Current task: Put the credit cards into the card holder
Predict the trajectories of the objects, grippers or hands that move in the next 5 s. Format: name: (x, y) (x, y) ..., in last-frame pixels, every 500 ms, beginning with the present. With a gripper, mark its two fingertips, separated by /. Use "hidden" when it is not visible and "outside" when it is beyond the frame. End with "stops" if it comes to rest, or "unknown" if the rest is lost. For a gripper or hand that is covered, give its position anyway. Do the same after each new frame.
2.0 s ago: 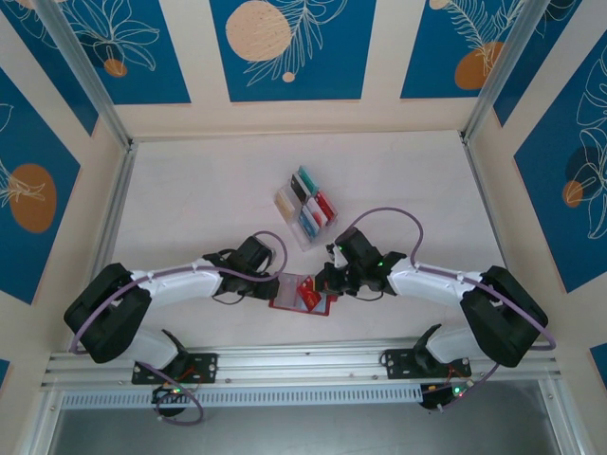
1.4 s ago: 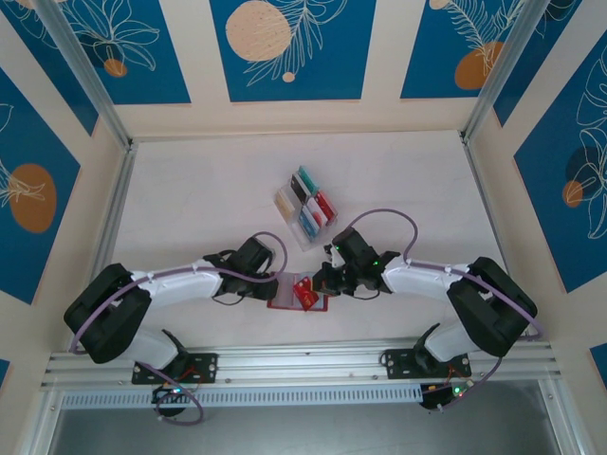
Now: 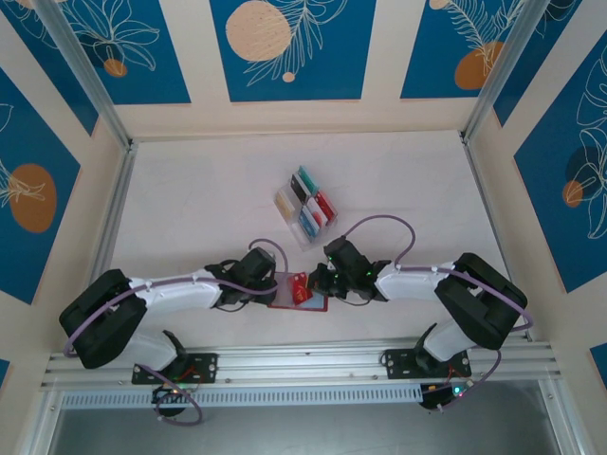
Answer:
red credit card: (301, 288) (300, 287) (295, 287) (288, 288) stops
robot's right gripper: (309, 284)/(310, 284) (309, 284)/(309, 284) (305, 286)/(305, 286) (295, 288)/(295, 288) (289, 287)/(295, 288) (302, 288)/(311, 289) (305, 275)/(315, 273) (309, 282)/(319, 279) (310, 279)/(311, 279) (302, 279)/(302, 279) (277, 278)/(285, 278)

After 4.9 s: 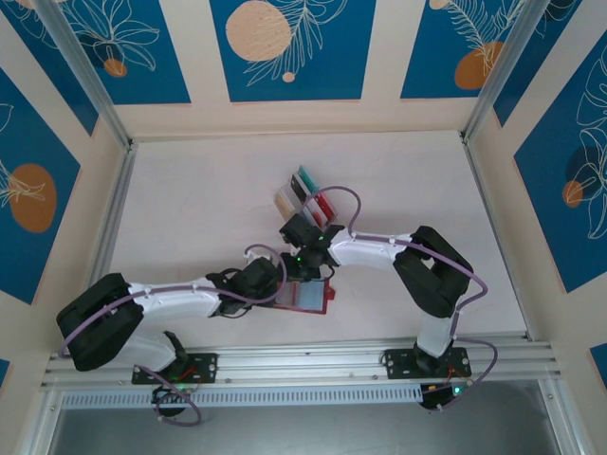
robot's left gripper: (264, 290)/(272, 291) (251, 302)/(263, 304) (239, 301)/(255, 303) (247, 293)/(263, 296) (247, 275)/(264, 275) (278, 247)/(292, 245) (285, 245)/(298, 243) (287, 243)/(300, 241) (287, 243)/(300, 241) (287, 243)/(300, 241) (280, 246)/(293, 244)
robot's right gripper: (282, 279)/(289, 279) (265, 269)/(279, 269) (288, 266)/(294, 265) (282, 289)/(285, 289) (305, 216)/(319, 218) (326, 202)/(340, 205) (318, 200)/(328, 203) (316, 205)/(326, 207) (319, 204)/(323, 206) (326, 203)/(329, 204) (334, 199)/(335, 199)

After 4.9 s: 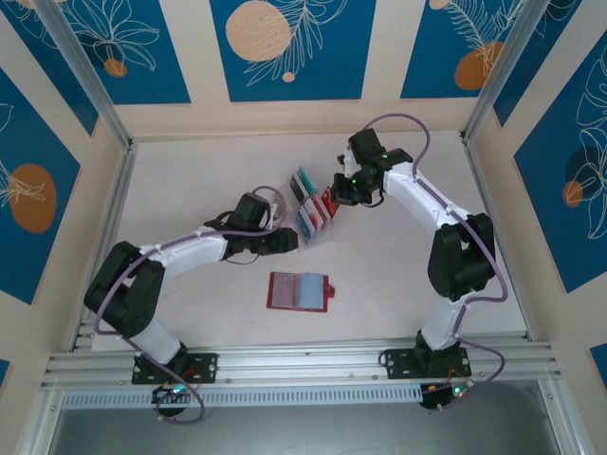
red credit card: (330, 202) (323, 236) (313, 267) (303, 284) (304, 285) (305, 288) (302, 290) (299, 287) (296, 283) (292, 282) (287, 282)
robot's left gripper: (283, 245)/(296, 243) (264, 263)/(280, 263) (258, 282)/(275, 286) (259, 283)/(273, 286) stops
robot's right gripper: (333, 201)/(333, 201) (346, 207)/(347, 207) (312, 270)/(313, 270) (307, 281)/(307, 281) (310, 284)/(311, 284) (309, 286)/(309, 286) (307, 288)/(308, 288) (303, 284)/(303, 284) (301, 281)/(302, 281) (299, 281)/(300, 281) (289, 282)/(290, 282)

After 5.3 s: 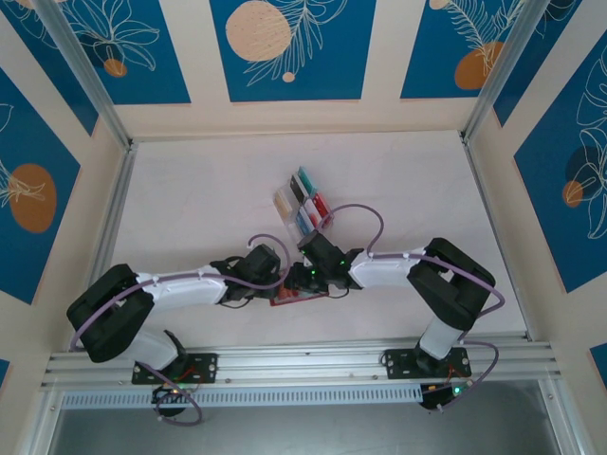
robot's right gripper: (287, 284)/(295, 285) (293, 285)/(300, 285) (294, 288)/(296, 288) (289, 288)/(296, 288) (286, 290)/(290, 290) (287, 289)/(295, 288) (297, 269)/(308, 267) (302, 277)/(313, 273) (305, 277)/(313, 275) (308, 277)/(308, 276) (289, 276)/(294, 275)

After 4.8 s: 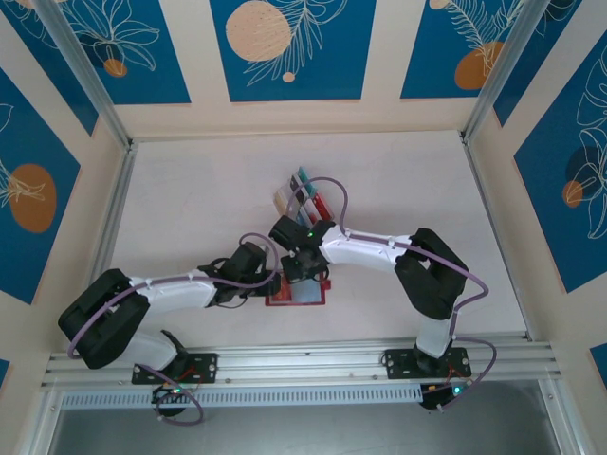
robot's left gripper: (266, 286)/(278, 286) (266, 286)/(278, 285) (267, 285)/(279, 285) (268, 287)/(280, 286) (269, 286)/(280, 285) (254, 293)/(266, 290) (237, 291)/(251, 287) (248, 271)/(262, 268) (276, 246)/(289, 243) (286, 236)/(298, 232) (287, 236)/(298, 231)
robot's right gripper: (298, 275)/(299, 274) (285, 285)/(297, 284) (283, 290)/(300, 291) (283, 293)/(301, 295) (285, 301)/(303, 302) (274, 291)/(291, 291) (267, 288)/(284, 288) (303, 226)/(317, 228) (328, 203)/(343, 208) (321, 203)/(332, 207) (315, 206)/(325, 209)

